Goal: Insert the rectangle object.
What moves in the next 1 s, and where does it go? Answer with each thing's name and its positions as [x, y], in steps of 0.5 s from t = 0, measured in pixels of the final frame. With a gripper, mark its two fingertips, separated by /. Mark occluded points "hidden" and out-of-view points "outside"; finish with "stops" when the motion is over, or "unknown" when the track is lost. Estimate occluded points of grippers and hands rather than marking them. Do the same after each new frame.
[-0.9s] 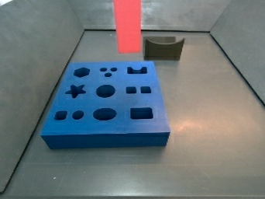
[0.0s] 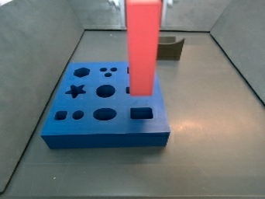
red rectangular block: [143, 46] [147, 70] [145, 84]
robot gripper: [124, 28]/[163, 28] [130, 55]/[166, 56] [129, 69]/[163, 69]

